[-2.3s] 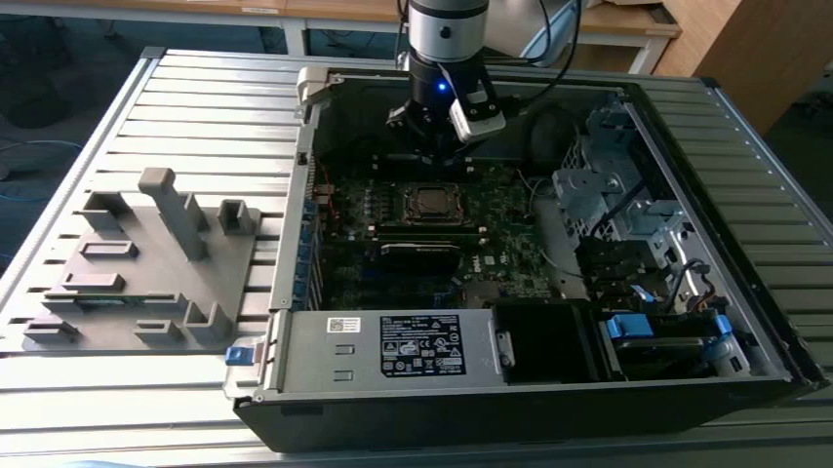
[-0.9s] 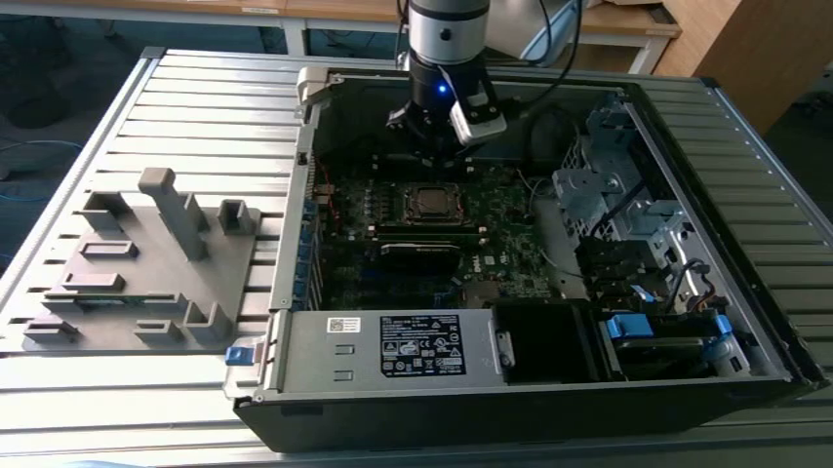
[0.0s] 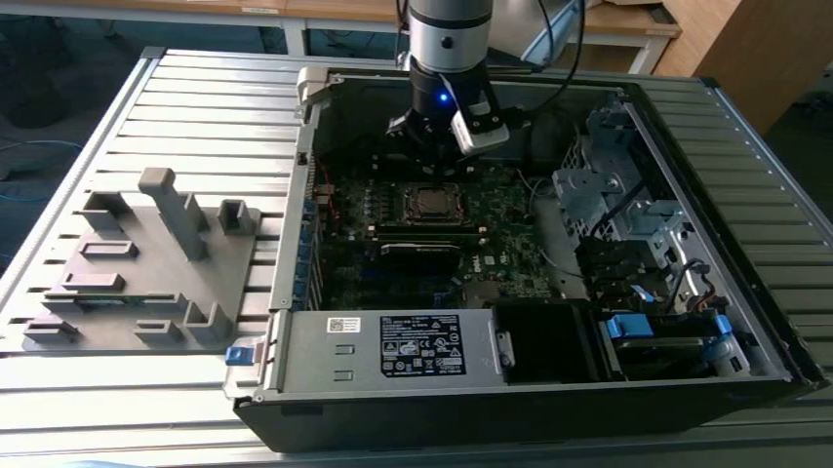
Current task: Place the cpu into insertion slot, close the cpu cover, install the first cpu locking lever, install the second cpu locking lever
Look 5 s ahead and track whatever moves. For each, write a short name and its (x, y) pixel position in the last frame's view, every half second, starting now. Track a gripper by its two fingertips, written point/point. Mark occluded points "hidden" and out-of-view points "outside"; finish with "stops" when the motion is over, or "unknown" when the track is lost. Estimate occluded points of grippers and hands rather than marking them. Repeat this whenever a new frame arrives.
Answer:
gripper: (441, 187)/(441, 187) (442, 193)/(442, 193) (442, 195)/(442, 195) (443, 198)/(442, 198) (442, 202)/(442, 202) (441, 203)/(441, 203) (441, 203)/(441, 203) (440, 203)/(440, 203) (436, 204)/(436, 204) stops

